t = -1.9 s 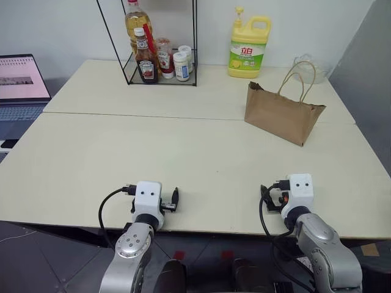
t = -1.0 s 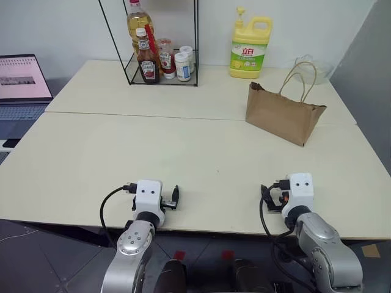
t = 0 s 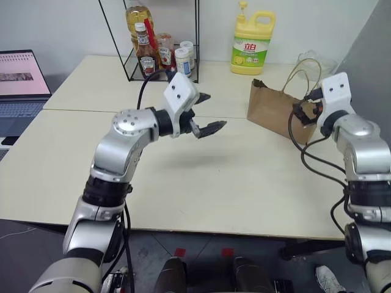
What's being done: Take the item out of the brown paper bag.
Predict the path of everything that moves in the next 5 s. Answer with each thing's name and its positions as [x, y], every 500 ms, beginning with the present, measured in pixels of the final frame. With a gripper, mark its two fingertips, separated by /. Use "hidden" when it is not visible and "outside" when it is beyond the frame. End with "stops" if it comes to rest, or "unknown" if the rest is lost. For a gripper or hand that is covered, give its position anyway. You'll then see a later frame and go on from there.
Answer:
brown paper bag: [283, 112] [283, 112] [282, 110] [277, 100] [247, 95] [209, 93] [182, 98] [179, 116] [187, 121] [192, 124] [194, 124]
left gripper: [211, 96]/[227, 122] [212, 91]/[226, 118] [211, 91]/[224, 119] [201, 98]/[216, 123] [174, 107]/[194, 126] [151, 119]/[175, 132] [145, 124]/[170, 137] [145, 126]/[170, 138] [146, 121]/[171, 134] stops
right gripper: [294, 105]/[322, 93] [298, 84]/[321, 74] [304, 70]/[308, 68] [287, 53]/[291, 51] [249, 39]/[254, 36] [202, 31]/[206, 29] [169, 30]/[173, 27] [166, 57]/[170, 55] [185, 69]/[189, 66] [191, 82]/[194, 79] [199, 82]/[202, 80]

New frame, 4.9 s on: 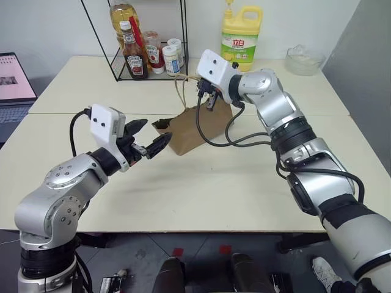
brown paper bag: [194, 124] [195, 125] [196, 127] [199, 131] [201, 131] [204, 131] [206, 131] [203, 132] [210, 148] [213, 157] [211, 161]
left gripper: [148, 120]/[172, 133] [148, 119]/[173, 132] [148, 118]/[173, 131] [148, 117]/[173, 131] [148, 118]/[172, 130] [141, 94]/[166, 109] [145, 64]/[168, 84] [180, 109]/[189, 118] [195, 129]/[194, 155] [198, 150]/[199, 177] [207, 154]/[195, 184]
right gripper: [200, 82]/[202, 79] [198, 85]/[200, 82] [197, 86]/[199, 83] [207, 92]/[210, 87] [203, 108]/[216, 81] [227, 121]/[246, 101] [235, 153]/[257, 137] [236, 159]/[260, 144] [232, 168]/[254, 153] [252, 201]/[269, 179] [252, 210]/[267, 183]

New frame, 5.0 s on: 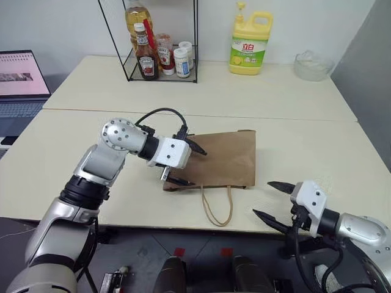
left gripper: [207, 154]/[195, 184] [213, 168]/[198, 196] [219, 178]/[203, 205] [226, 177]/[212, 207] [228, 173]/[217, 205] [224, 175]/[220, 188] [221, 165]/[221, 168] [221, 157]/[221, 160] stops
right gripper: [252, 210]/[267, 183] [254, 209]/[269, 183] [255, 208]/[270, 182] [255, 208]/[271, 183] [255, 208]/[271, 183] [255, 215]/[268, 188] [253, 228]/[255, 198] [245, 234]/[241, 203] [238, 227]/[234, 198] [234, 217]/[231, 189] [222, 207]/[222, 182]

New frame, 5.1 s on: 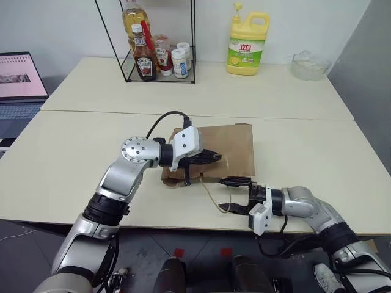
brown paper bag: [209, 156] [209, 156] [212, 156] [210, 152] [210, 149] stops
left gripper: [221, 155]/[221, 158] [221, 154]/[221, 157] [218, 129]/[218, 132] [216, 113]/[216, 116] [215, 103]/[216, 106] stops
right gripper: [218, 205]/[219, 181] [218, 192]/[217, 189] [215, 191]/[215, 189] [215, 191]/[215, 188] [217, 196]/[217, 182] [232, 206]/[234, 176] [246, 191]/[250, 162] [219, 150]/[228, 140] [208, 155]/[218, 141] [211, 151]/[224, 140] [213, 151]/[224, 140]

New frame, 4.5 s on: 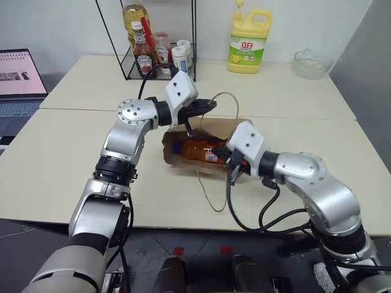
orange soda bottle: [203, 150] [203, 150] [203, 150] [203, 150] [203, 151] [204, 153] [206, 155] [200, 155] [206, 148] [254, 123] [292, 127]
right gripper: [211, 151]/[224, 140] [213, 151]/[224, 140] [214, 152]/[224, 140] [212, 155]/[221, 140] [205, 163]/[210, 140] [202, 166]/[208, 141] [204, 168]/[209, 143] [202, 169]/[212, 142] [205, 164]/[219, 133] [248, 138]/[265, 114] [286, 139]/[304, 122]

